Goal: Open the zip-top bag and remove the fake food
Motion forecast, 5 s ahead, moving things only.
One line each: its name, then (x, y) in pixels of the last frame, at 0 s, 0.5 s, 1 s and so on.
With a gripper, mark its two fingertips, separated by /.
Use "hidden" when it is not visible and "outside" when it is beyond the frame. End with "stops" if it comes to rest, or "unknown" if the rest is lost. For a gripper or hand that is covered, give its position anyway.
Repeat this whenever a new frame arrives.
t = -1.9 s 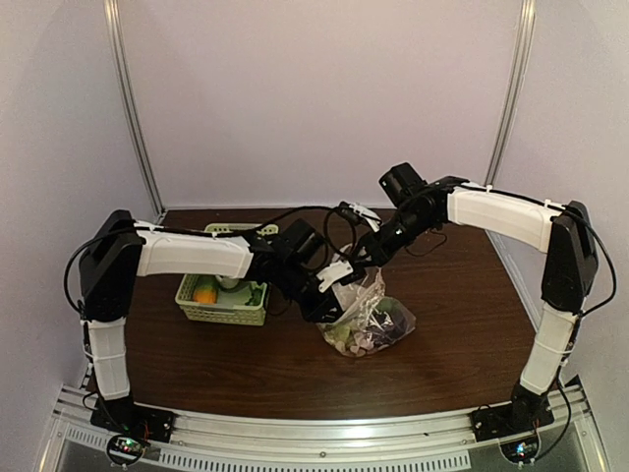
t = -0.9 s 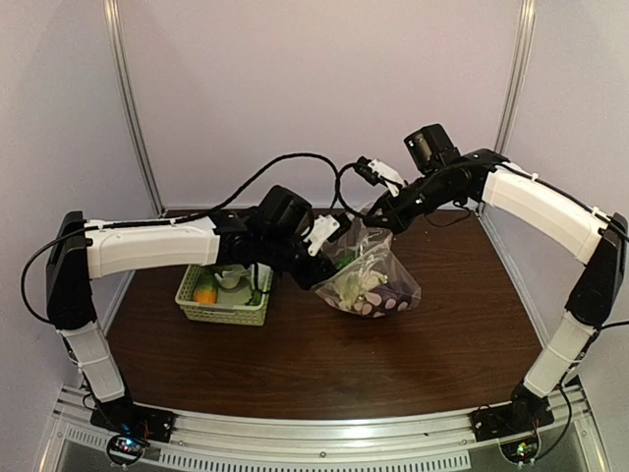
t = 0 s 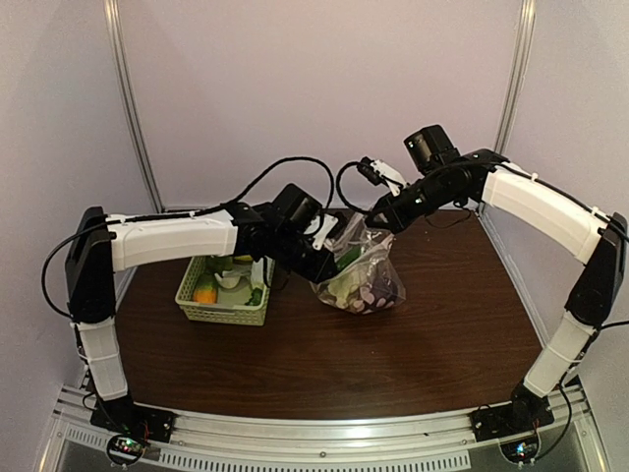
clear zip-top bag: (358, 267) (361, 258) (371, 251) (373, 259) (371, 268) (374, 268) (380, 267) (389, 269) (395, 270) (384, 264) (358, 280)
green toy chili pepper: (345, 259) (345, 238) (350, 225) (353, 243) (354, 263) (358, 264) hidden hidden hidden (378, 264) (351, 285)
purple toy eggplant: (378, 293) (381, 283) (389, 273) (389, 278) (386, 285) (388, 282) (395, 279) (404, 271) (411, 268) (401, 280) (372, 313)
pale green toy cabbage: (347, 284) (351, 268) (362, 256) (367, 261) (369, 269) (371, 269) (376, 268) (381, 268) (384, 269) (375, 269) (338, 298)
left gripper: (343, 270)/(330, 284) (345, 245)/(336, 257) (354, 229)/(349, 239) (357, 247)/(352, 256) (357, 269)/(352, 278) (365, 265)/(360, 275) (373, 268)/(367, 280) (387, 275)/(380, 288) (393, 278)/(386, 291) (379, 252)/(373, 264) (365, 253)/(358, 264)
right gripper: (365, 220)/(367, 223) (362, 224)/(364, 227) (360, 230)/(362, 233) (358, 244)/(360, 246) (356, 258)/(358, 261) (356, 259)/(358, 262) (357, 258)/(359, 261) (361, 254)/(363, 257) (363, 252)/(365, 255) (359, 229)/(361, 232) (354, 221)/(356, 224)

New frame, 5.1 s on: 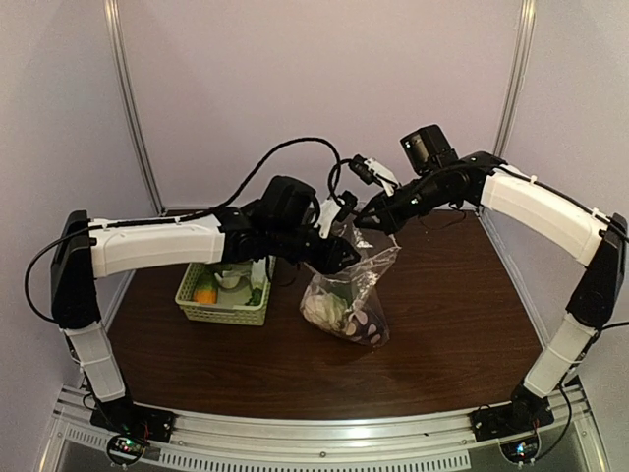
clear zip-top bag: (351, 287) (352, 291) (353, 302) (374, 250) (395, 243) (387, 275) (388, 278) (392, 276) (386, 276) stops
green toy chili pepper: (341, 293) (344, 299) (346, 313) (375, 274) (396, 221) hidden hidden hidden hidden hidden hidden
purple toy eggplant: (364, 324) (364, 326) (369, 334) (383, 281) (408, 259) (414, 286) (412, 288) (409, 290) stops
pale green toy cabbage: (325, 310) (327, 311) (329, 324) (353, 275) (397, 246) (405, 263) stops
left gripper: (363, 258)/(355, 268) (353, 284)/(345, 292) (354, 308)/(346, 316) (349, 237)/(344, 244) (345, 247)/(342, 252) (345, 279)/(342, 284) (352, 272)/(349, 278) (365, 276)/(361, 284) (360, 281)/(356, 287) (351, 280)/(348, 285) (348, 269)/(345, 274)
right gripper: (353, 221)/(355, 224) (352, 229)/(354, 232) (355, 248)/(357, 251) (385, 194)/(387, 197) (379, 215)/(381, 218) (351, 260)/(353, 263) (349, 264)/(351, 267) (345, 260)/(347, 263) stops

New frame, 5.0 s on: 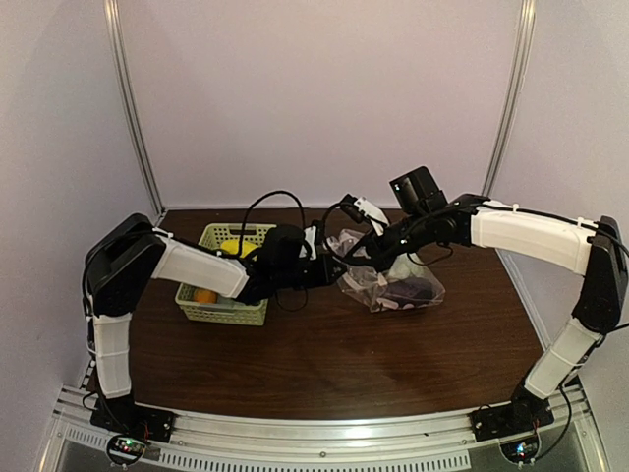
clear zip-top bag: (386, 274) (382, 277) (376, 282) (373, 285) (379, 286) (387, 286) (398, 283) (403, 280) (394, 278) (388, 277) (385, 276)
green toy chili pepper: hidden hidden hidden (383, 282) hidden hidden hidden hidden hidden hidden (370, 279)
pale green toy cabbage: (402, 266) (400, 267) (396, 270) (393, 272) (392, 273) (396, 272) (406, 269) (410, 265) (405, 262) (398, 261) (389, 262)
left gripper: (349, 266)/(346, 272) (337, 283)/(335, 289) (335, 279)/(333, 285) (336, 278)/(334, 284) (355, 285)/(352, 292) (372, 289)/(368, 298) (386, 285)/(381, 296) (390, 279)/(385, 291) (380, 271)/(377, 287) (375, 269)/(372, 284) (372, 271)/(370, 279)
right gripper: (344, 258)/(346, 261) (348, 256)/(350, 259) (346, 259)/(348, 262) (344, 262)/(346, 265) (341, 264)/(343, 267) (341, 268)/(343, 271) (347, 271)/(349, 274) (351, 273)/(353, 276) (352, 276)/(354, 279) (356, 278)/(358, 281) (364, 277)/(366, 280)

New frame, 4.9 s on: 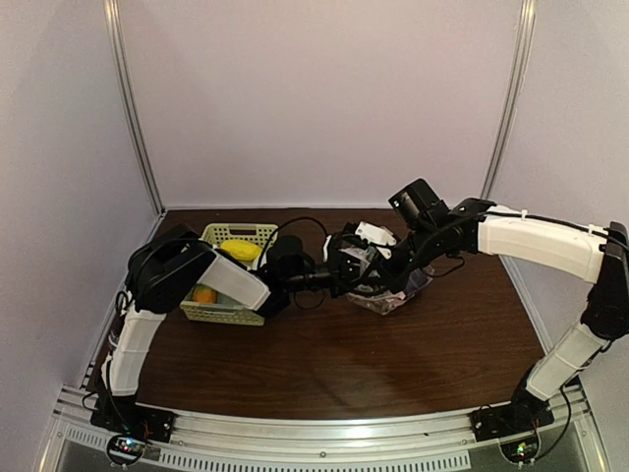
clear zip-top bag: (385, 277) (385, 265) (383, 263) (381, 263) (380, 261) (380, 262) (379, 263) (379, 263) (379, 263) (380, 262) (382, 255)
green toy chili pepper: (371, 280) (364, 270) (346, 306) (321, 314) (249, 254) (236, 257) (244, 274) (236, 291) stops
pale green toy cabbage: (390, 263) (381, 261) (378, 261) stops
left gripper: (372, 271)/(371, 280) (368, 267)/(366, 273) (346, 309)/(341, 316) (319, 320)/(313, 327) (248, 264)/(240, 270) (236, 270)/(227, 275) (245, 284)/(235, 290) (253, 281)/(235, 297) (265, 241)/(250, 252) (297, 213)/(285, 218) (345, 239)/(336, 245)
right gripper: (363, 280)/(365, 283) (375, 258)/(377, 261) (377, 241)/(379, 244) (379, 245)/(381, 248) (381, 244)/(383, 247) (382, 247)/(384, 250) (382, 248)/(384, 251) (382, 248)/(384, 251) (382, 248)/(384, 251) (384, 245)/(386, 248) (379, 229)/(381, 232)

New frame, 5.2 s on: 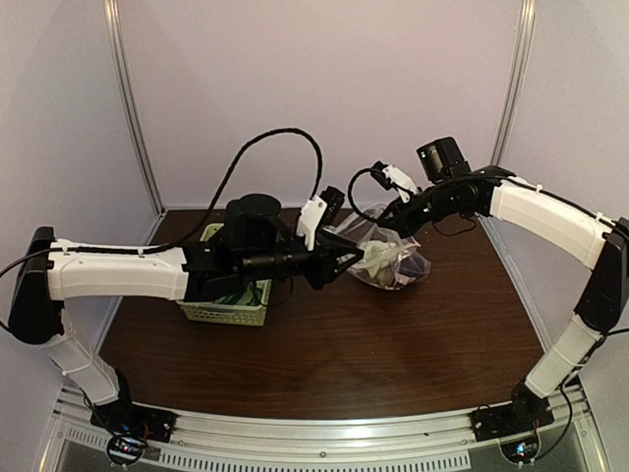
clear zip-top bag: (382, 252) (385, 256) (386, 262) (391, 266) (396, 273) (409, 278) (427, 284) (435, 288) (431, 292) stops
purple toy eggplant: (403, 271) (404, 277) (403, 283) (408, 281) (414, 279) (425, 282) (440, 289) (448, 296) (445, 302) stops
pale green toy cabbage: (376, 257) (379, 261) (381, 265) (385, 267) (391, 269) (405, 270) (425, 270) (435, 272) (432, 277) stops
left gripper: (364, 252)/(356, 259) (377, 251)/(369, 261) (387, 246)/(379, 260) (394, 257)/(386, 272) (399, 274)/(389, 289) (408, 286)/(398, 302) (420, 294)/(411, 310) (423, 301)/(414, 316) (414, 305)/(405, 321) (407, 306)/(399, 321) (409, 298)/(401, 310)
right gripper: (376, 221)/(378, 224) (371, 223)/(373, 226) (368, 224)/(370, 227) (369, 235)/(371, 237) (371, 247)/(373, 250) (375, 259)/(377, 262) (382, 269)/(384, 272) (387, 273)/(389, 276) (389, 266)/(391, 269) (401, 265)/(403, 268) (439, 276)/(442, 280)

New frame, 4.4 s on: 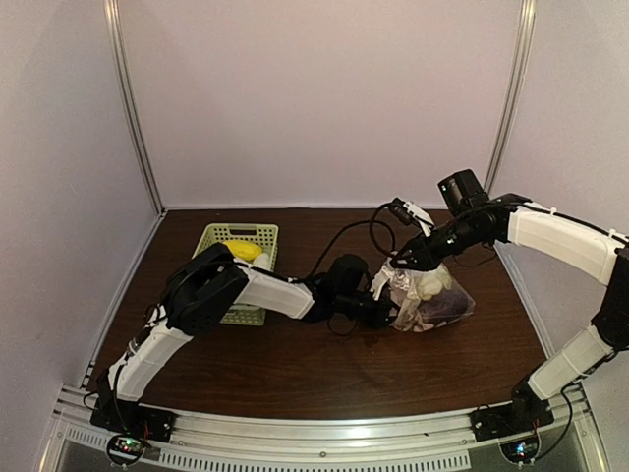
clear zip-top bag: (428, 294) (428, 294) (428, 293) (426, 296) (426, 298) (425, 297) (422, 297) (419, 296) (419, 296) (413, 298) (407, 299)
purple toy eggplant: (443, 306) (444, 306) (444, 306) (441, 309) (440, 311) (438, 310) (433, 308) (427, 306) (423, 307) (407, 302) (375, 295)
pale green toy cabbage: (429, 280) (428, 279) (427, 277) (425, 280) (425, 281) (425, 281) (423, 278) (420, 275) stops
left gripper: (407, 309)/(398, 324) (408, 300)/(400, 313) (410, 291)/(402, 302) (408, 304)/(401, 315) (408, 308)/(401, 320) (411, 306)/(405, 321) (415, 306)/(408, 323) (418, 307)/(409, 325) (417, 312)/(408, 331) (399, 307)/(394, 324) (374, 297)/(369, 314)
right gripper: (390, 262)/(392, 265) (429, 273)/(432, 277) (467, 285)/(471, 289) (466, 297)/(471, 301) (471, 293)/(476, 297) (462, 302)/(469, 306) (453, 301)/(459, 306) (443, 299)/(447, 306) stops

